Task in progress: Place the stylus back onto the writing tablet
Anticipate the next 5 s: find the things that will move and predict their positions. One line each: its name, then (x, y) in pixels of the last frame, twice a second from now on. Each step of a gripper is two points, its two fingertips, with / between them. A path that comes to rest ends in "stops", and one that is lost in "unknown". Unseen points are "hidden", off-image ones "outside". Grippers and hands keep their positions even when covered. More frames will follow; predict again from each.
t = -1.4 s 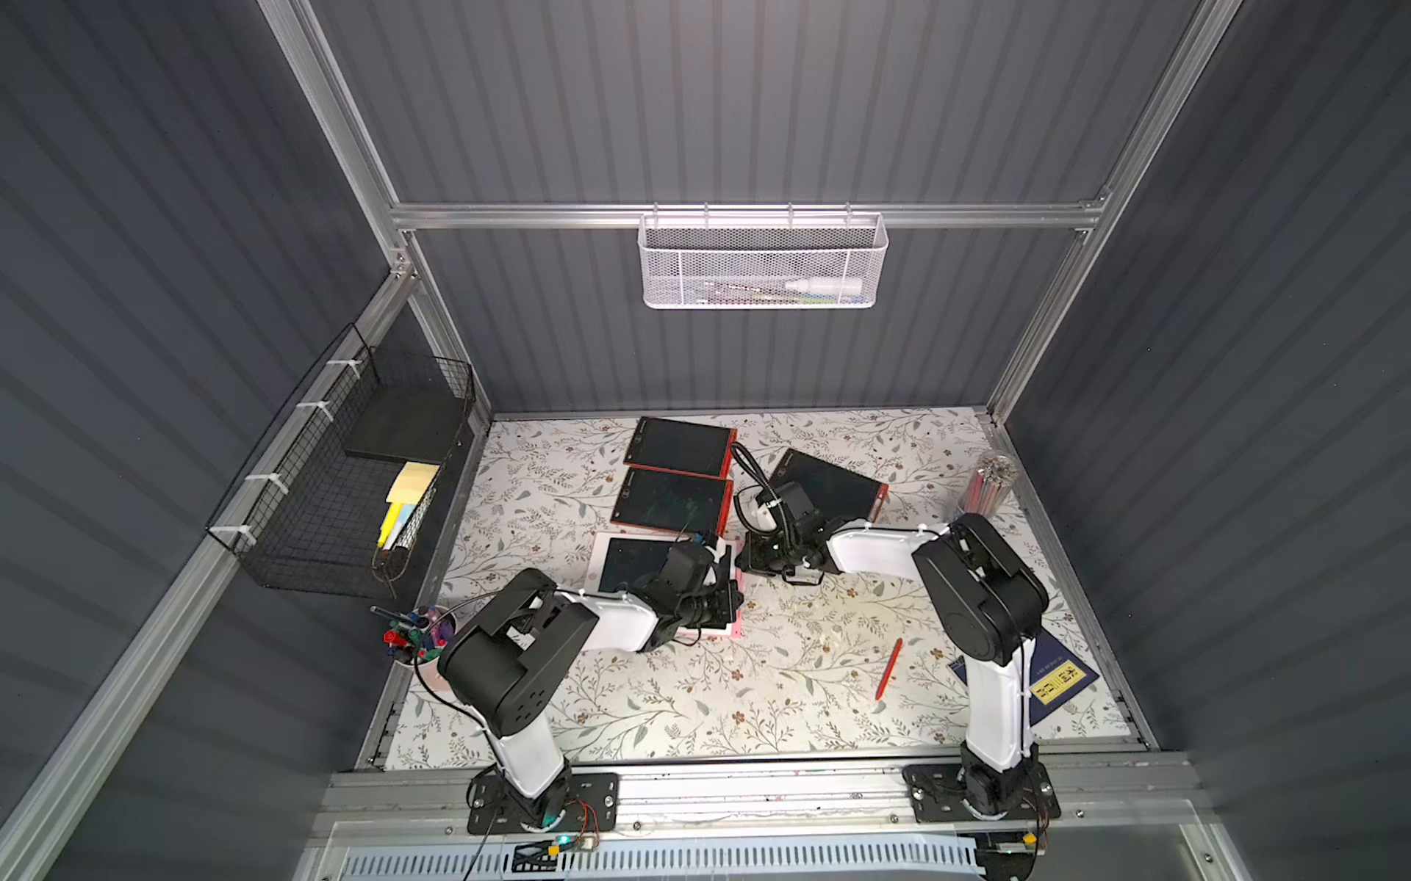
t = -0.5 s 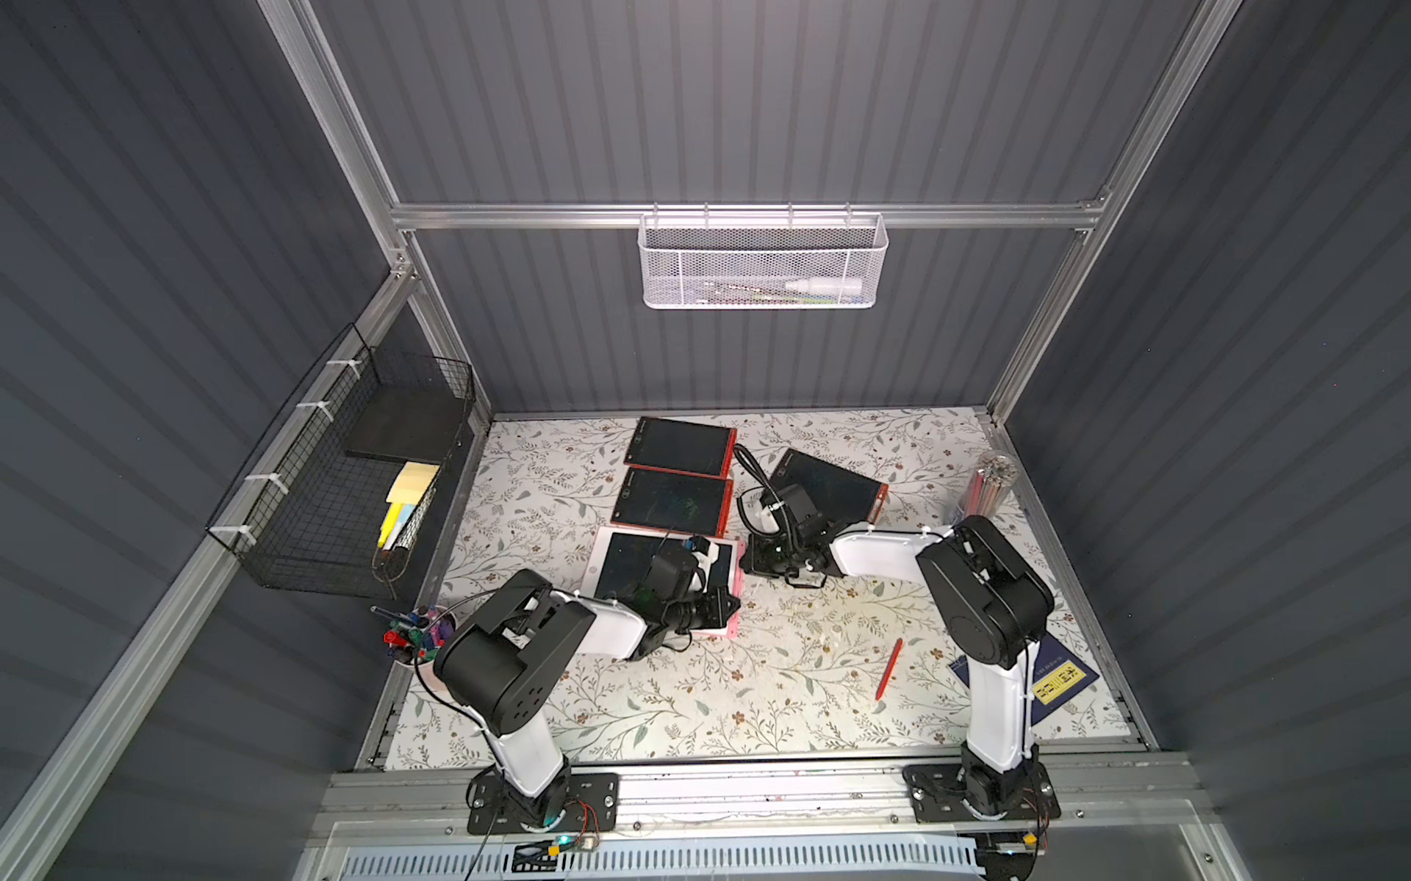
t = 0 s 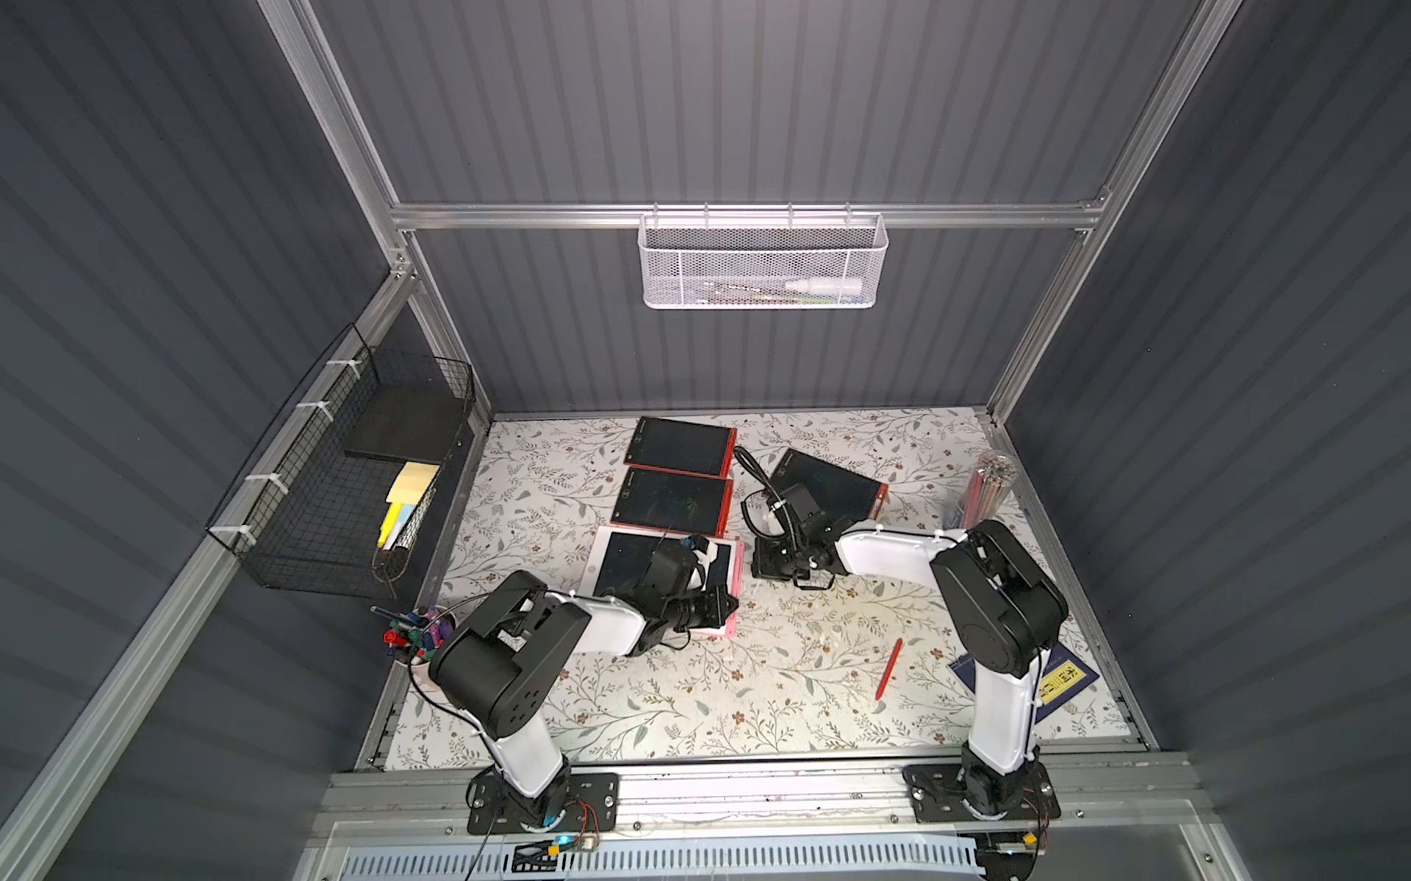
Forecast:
robot's left gripper: (736, 601)/(736, 601) (731, 576)/(732, 576) (679, 553)/(680, 553) (677, 548)/(677, 548) stops

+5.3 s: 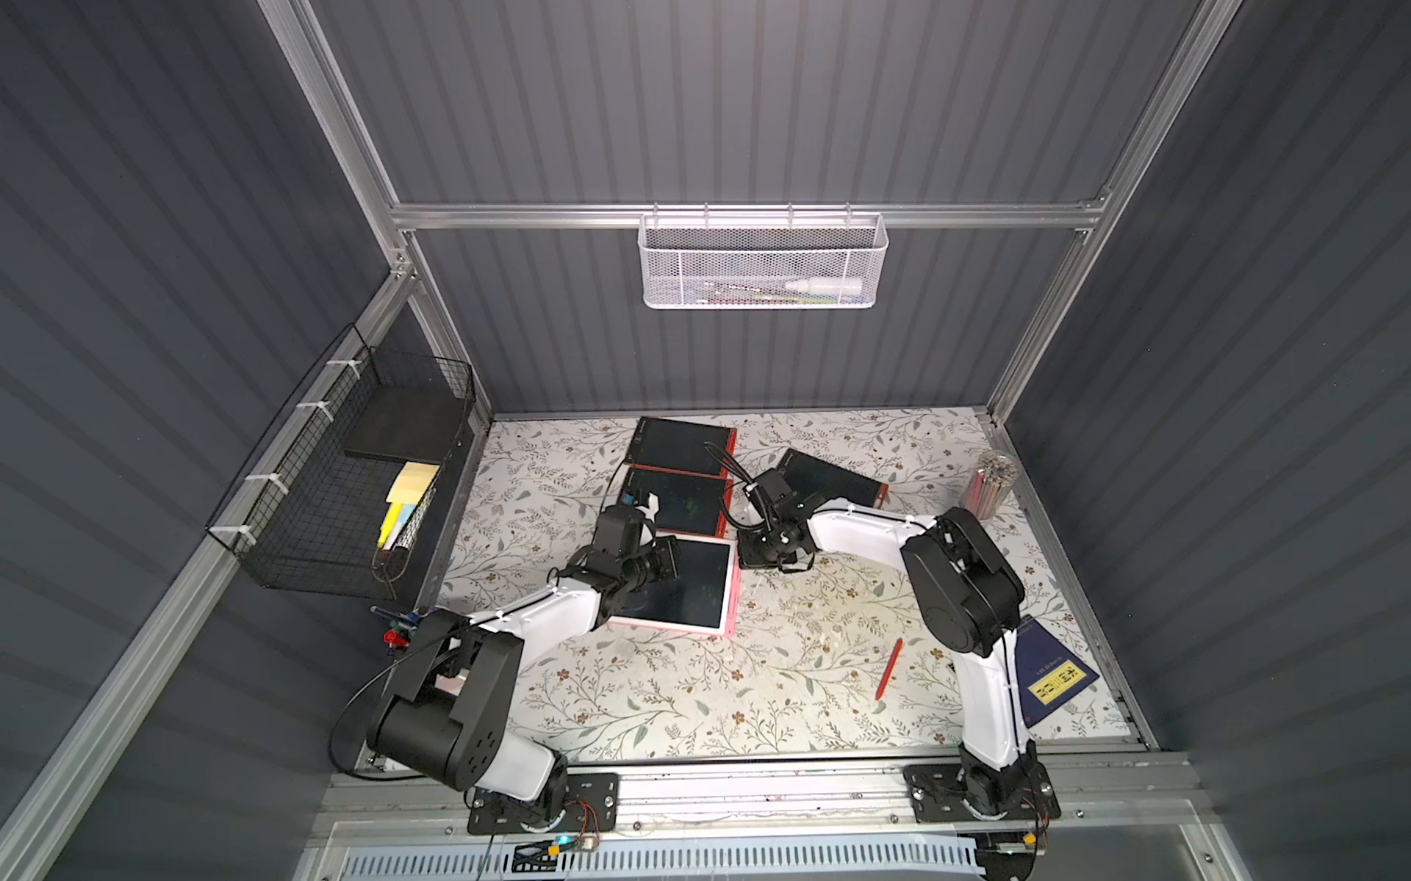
red-framed writing tablet: (827, 489) (827, 489) (827, 489) (827, 489) (827, 489) (827, 489) (827, 489) (827, 489) (827, 493) (816, 526) (799, 576)
robot's left gripper: (680, 548)/(680, 548) (681, 551)/(681, 551) (696, 494)/(705, 494) (708, 399)/(748, 411) (716, 374)/(756, 394) stops
robot's right gripper: (743, 561)/(743, 561) (740, 555)/(740, 555) (779, 540)/(780, 540) (811, 537)/(817, 538) (846, 522)/(852, 523) (871, 517)/(876, 519) (878, 523)/(885, 525) (871, 518)/(881, 522) (873, 522)/(877, 523) (871, 549)/(872, 549) (859, 595)/(860, 595)

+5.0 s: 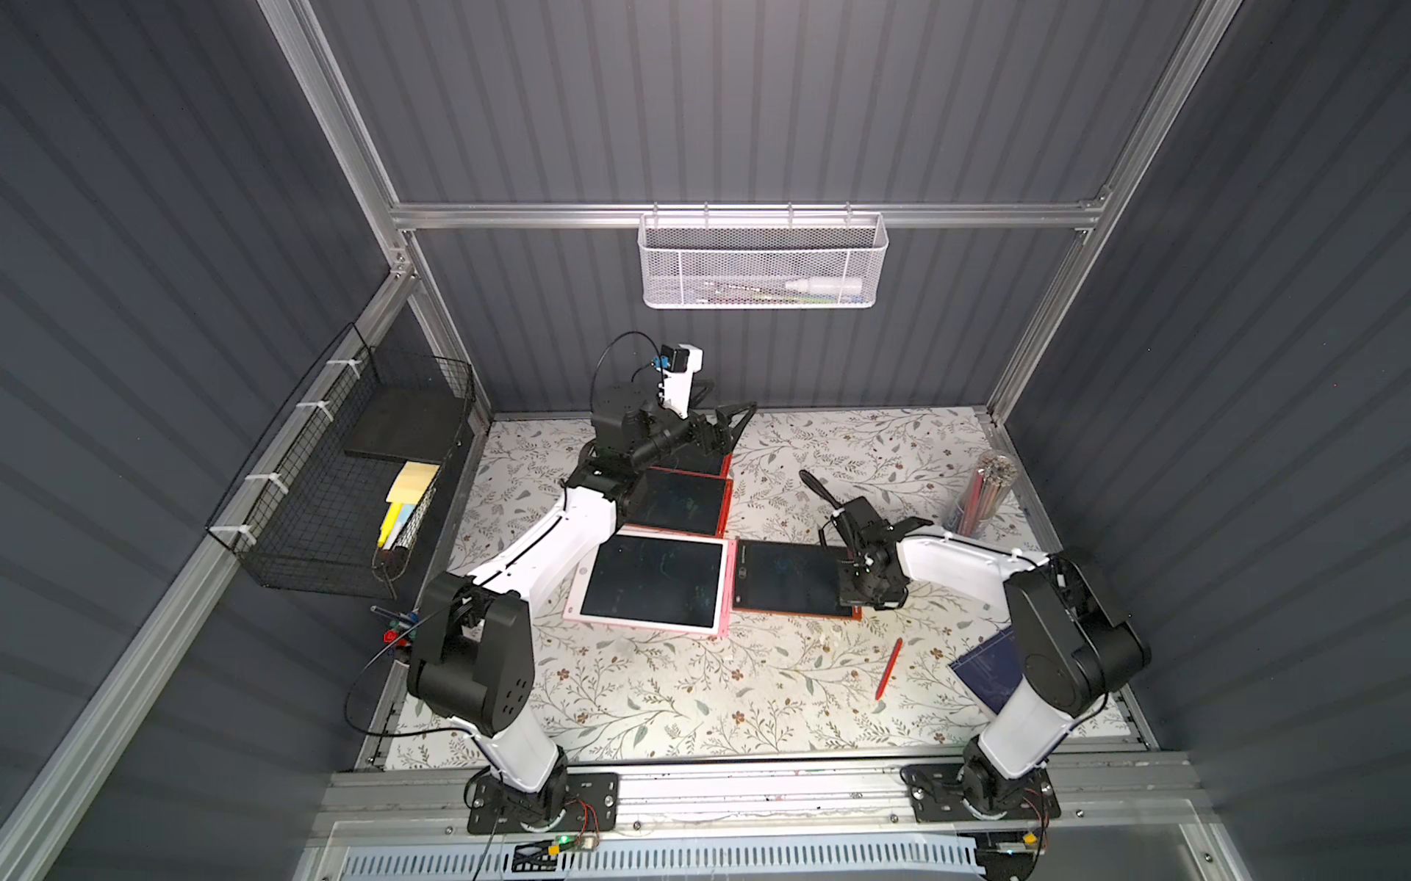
red stylus: (889, 670) (889, 670) (889, 670) (889, 670) (889, 670) (884, 660) (878, 642) (862, 610) (853, 595) stops
robot's right gripper: (858, 598)/(859, 598) (859, 589)/(870, 591) (898, 625)/(911, 630) (896, 642)/(909, 647) (890, 648)/(900, 652) (887, 639)/(891, 641) (882, 621)/(885, 621) (851, 575)/(853, 575) stops

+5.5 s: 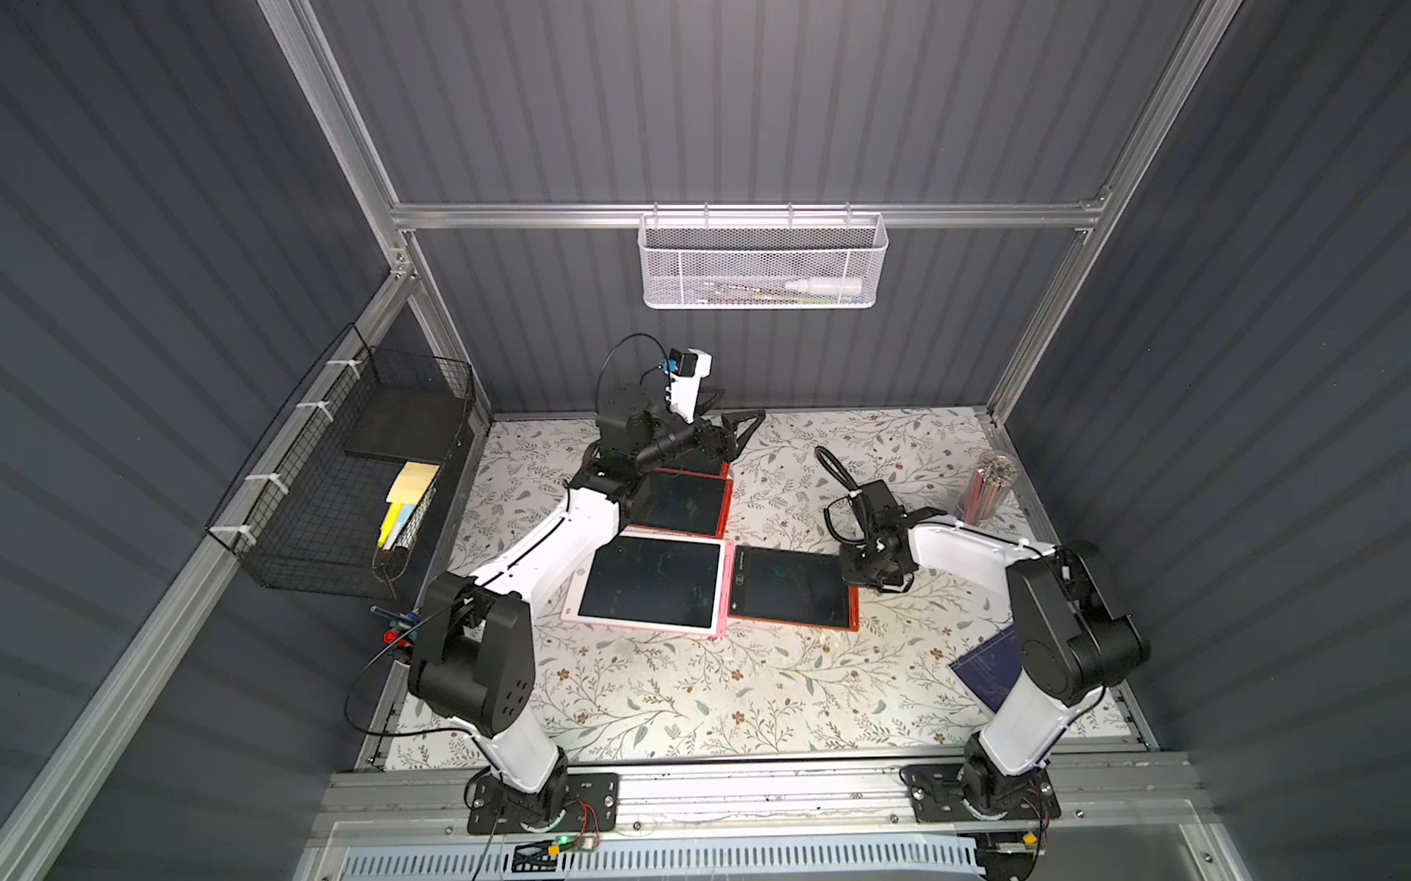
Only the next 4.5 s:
robot's left gripper: (726, 390)/(764, 413) (726, 390)/(764, 413) (726, 390)/(763, 413) (722, 387)/(761, 409) (698, 373)/(744, 393) (697, 379)/(743, 399) (697, 379)/(743, 400) (635, 408)/(691, 418) (561, 478)/(619, 468) (531, 507)/(588, 496)
robot's right gripper: (851, 578)/(851, 578) (851, 579)/(851, 579) (850, 578)/(850, 578) (843, 568)/(849, 569) (857, 549)/(865, 550) (854, 588)/(854, 588) (854, 585)/(854, 585) (857, 536)/(908, 544) (893, 535)/(947, 538) (903, 529)/(955, 533)

